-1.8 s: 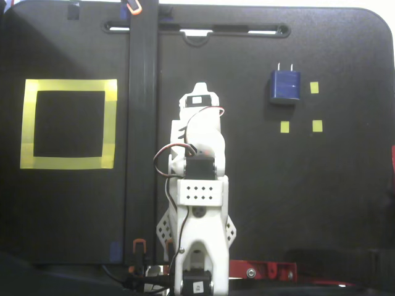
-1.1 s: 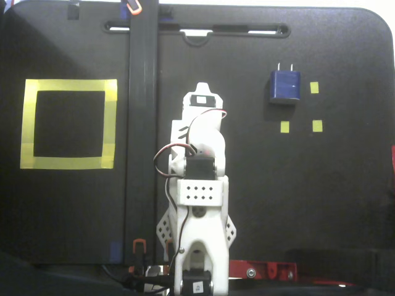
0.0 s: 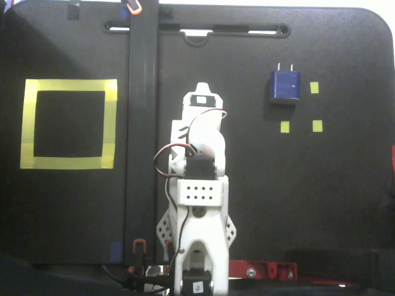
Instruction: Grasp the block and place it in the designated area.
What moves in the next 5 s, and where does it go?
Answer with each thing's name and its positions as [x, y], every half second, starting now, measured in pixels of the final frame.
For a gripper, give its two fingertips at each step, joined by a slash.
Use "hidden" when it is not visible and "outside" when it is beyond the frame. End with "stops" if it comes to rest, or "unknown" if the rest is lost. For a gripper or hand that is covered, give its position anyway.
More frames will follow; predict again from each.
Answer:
gripper: [201, 85]/[201, 85] [201, 85]/[201, 85] [202, 85]/[202, 85] [203, 65]/[203, 65] [205, 29]/[205, 28] [214, 26]/[214, 26] [285, 46]/[285, 46] [310, 59]/[310, 59] [317, 41]/[317, 41] [327, 22]/[327, 22] [310, 40]/[310, 40]

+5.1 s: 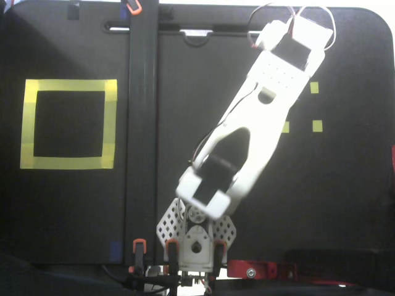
gripper: [306, 46]/[306, 46] [292, 62]/[292, 62] [296, 61]/[296, 61] [299, 60]/[299, 60] [296, 63]/[296, 63] [299, 64]/[254, 71] [307, 76]/[259, 79] [309, 81]/[263, 83] [303, 88]/[260, 90] [302, 86]/[263, 88] [301, 85]/[275, 86]

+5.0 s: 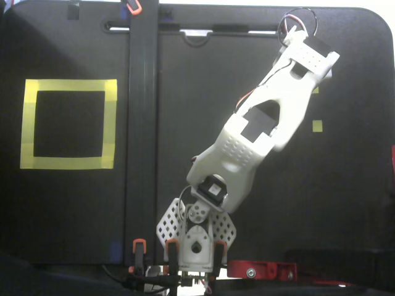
blue wall charger: hidden hidden hidden hidden hidden hidden [94, 97] [73, 108] [73, 110] [76, 118] [77, 123]
gripper: [301, 85]/[275, 86] [301, 85]/[275, 85] [295, 76]/[266, 76] [289, 77]/[259, 76] [240, 62]/[211, 59] [161, 64]/[131, 61] [107, 95]/[77, 93] [90, 108]/[60, 107] [88, 109]/[60, 109] [93, 118]/[67, 118] [93, 121]/[66, 121]

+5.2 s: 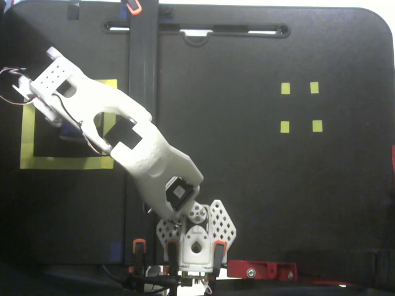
gripper: [94, 122]/[60, 123] [94, 122]/[47, 124] [92, 114]/[40, 116] [95, 112]/[40, 114] [95, 111]/[85, 112] [88, 105]/[88, 105] [90, 100]/[90, 100] [97, 92]/[97, 92] [170, 52]/[170, 52] [211, 45]/[211, 45] [218, 7]/[218, 7]

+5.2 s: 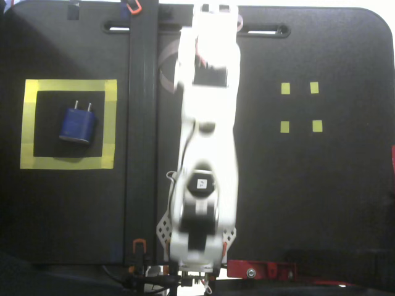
gripper: outside [213, 17]/[213, 17] [210, 39]/[210, 39] [206, 66]/[206, 66] [204, 85]/[204, 85] stops

